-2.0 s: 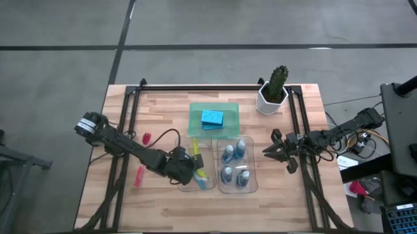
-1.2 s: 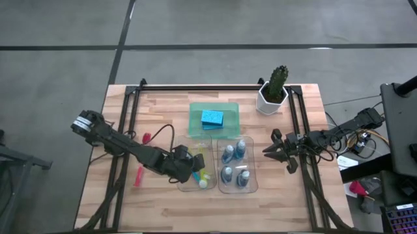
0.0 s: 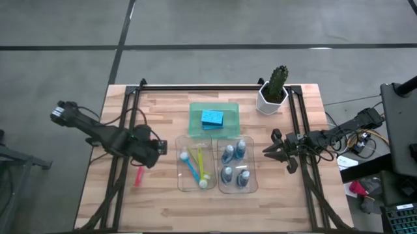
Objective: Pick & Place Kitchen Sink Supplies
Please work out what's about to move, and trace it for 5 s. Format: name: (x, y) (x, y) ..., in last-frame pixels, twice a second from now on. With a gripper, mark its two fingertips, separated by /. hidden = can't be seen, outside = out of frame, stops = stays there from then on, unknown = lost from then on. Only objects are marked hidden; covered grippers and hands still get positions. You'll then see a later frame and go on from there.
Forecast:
pink dish brush: (143, 159) (143, 159) (143, 159) (143, 159) (144, 159) (146, 159) (151, 160) (159, 156) (173, 146) (191, 148) (197, 158)
robot's left gripper: (158, 145)/(162, 145) (144, 152)/(148, 152) (145, 155)/(150, 155) (145, 160)/(149, 161) (143, 158)/(147, 160) (148, 160)/(152, 161) (155, 162)/(156, 163) (159, 160)/(161, 160) (171, 142)/(172, 142) (195, 144)/(196, 145) (198, 159)/(199, 160)

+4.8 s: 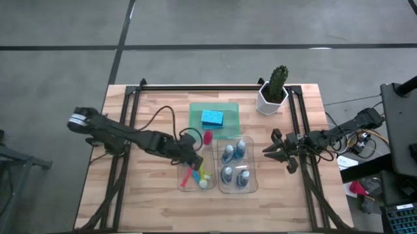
robot's left gripper: (198, 155)/(199, 156) (196, 159)/(197, 160) (196, 157)/(198, 158) (195, 161)/(196, 162) (195, 160)/(200, 162) (198, 149)/(198, 149) (175, 133)/(175, 133) (161, 130)/(161, 130) (165, 137)/(165, 137) (167, 140)/(167, 140) (167, 140)/(167, 140)

